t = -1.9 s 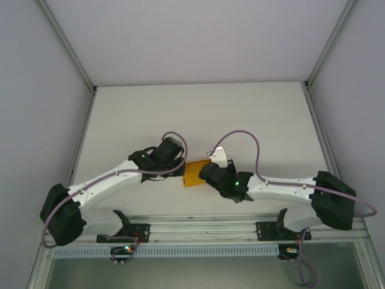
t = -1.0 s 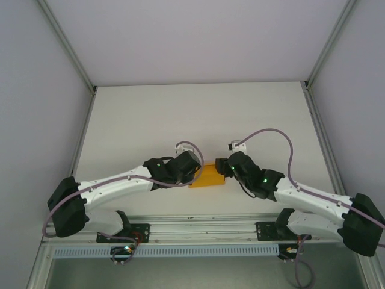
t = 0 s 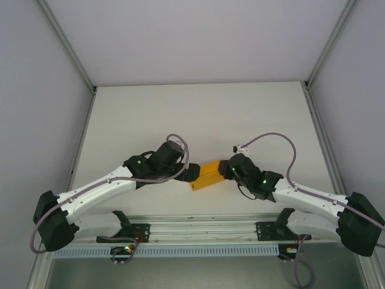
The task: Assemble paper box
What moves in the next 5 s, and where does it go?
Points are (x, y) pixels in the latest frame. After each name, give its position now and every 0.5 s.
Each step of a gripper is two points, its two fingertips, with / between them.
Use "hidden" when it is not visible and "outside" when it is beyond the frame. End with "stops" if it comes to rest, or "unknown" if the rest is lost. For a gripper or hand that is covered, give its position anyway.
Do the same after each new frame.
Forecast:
orange paper box: (208, 175) (210, 173) (211, 170) (212, 171) (212, 171) (215, 169) (215, 169) (208, 170) (205, 171) stops
robot's left gripper: (177, 166)/(198, 169) (192, 174)/(196, 174) (195, 169)/(196, 169) (189, 169)/(199, 169) (172, 150)/(191, 151) (181, 163)/(197, 163) (181, 169)/(196, 169) (176, 158)/(192, 158) (184, 164)/(194, 164) stops
robot's right gripper: (222, 164)/(227, 164) (224, 164)/(227, 164) (227, 163)/(230, 163) (214, 160)/(232, 147) (211, 163)/(218, 142) (222, 163)/(236, 148) (223, 161)/(233, 156) (218, 162)/(226, 159) (218, 159)/(222, 158) (207, 164)/(222, 151) (205, 175)/(207, 155)

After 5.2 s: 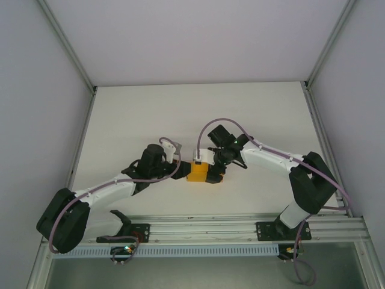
orange paper box: (205, 171) (202, 160) (207, 150) (207, 149) (207, 150) (209, 151) (210, 153) (212, 152) (212, 153) (211, 156) (210, 158)
robot's left gripper: (185, 163)/(192, 165) (168, 162)/(185, 165) (141, 165)/(161, 163) (143, 168)/(163, 166) (175, 170)/(189, 173) (202, 162)/(215, 165) (199, 158)/(210, 157) (202, 155)/(208, 154) (203, 156)/(210, 154) (197, 159)/(209, 157) (193, 163)/(211, 161)
robot's right gripper: (206, 178)/(207, 160) (205, 165)/(207, 156) (210, 152)/(212, 142) (208, 169)/(209, 149) (209, 134)/(225, 118) (203, 136)/(217, 130) (206, 146)/(213, 144) (207, 143)/(214, 142) (206, 143)/(217, 141) (204, 145)/(218, 143) (209, 140)/(225, 138)

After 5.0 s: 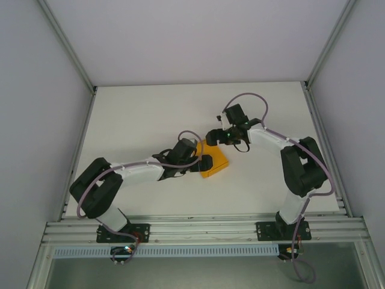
orange paper box: (210, 158) (209, 157) (209, 155) (209, 155) (209, 154) (209, 155) (210, 153) (214, 149) (213, 150) (211, 153) (211, 154)
robot's left gripper: (193, 163)/(212, 161) (204, 171)/(219, 169) (206, 172)/(217, 171) (208, 171)/(217, 170) (209, 170)/(217, 169) (197, 167)/(212, 166) (199, 167)/(211, 163) (211, 157)/(211, 157) (208, 160)/(213, 158) (199, 161)/(210, 158) (190, 158)/(205, 154)
robot's right gripper: (209, 140)/(225, 138) (216, 154)/(229, 154) (215, 156)/(222, 157) (217, 155)/(222, 155) (219, 155)/(224, 155) (219, 156)/(224, 156) (218, 157)/(223, 157) (222, 154)/(227, 153) (221, 154)/(227, 153) (219, 155)/(227, 155) (215, 148)/(227, 147)

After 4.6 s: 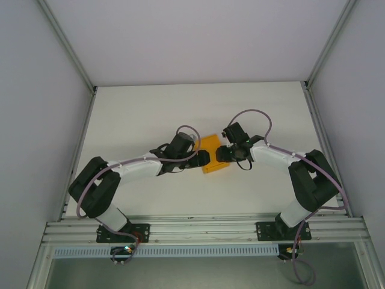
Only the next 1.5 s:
robot's left gripper: (197, 160)/(209, 157) (189, 157)/(204, 153) (141, 134)/(161, 128) (105, 156)/(126, 150)
robot's right gripper: (219, 156)/(228, 155) (215, 148)/(227, 146) (236, 135)/(257, 135) (257, 140)/(277, 139)

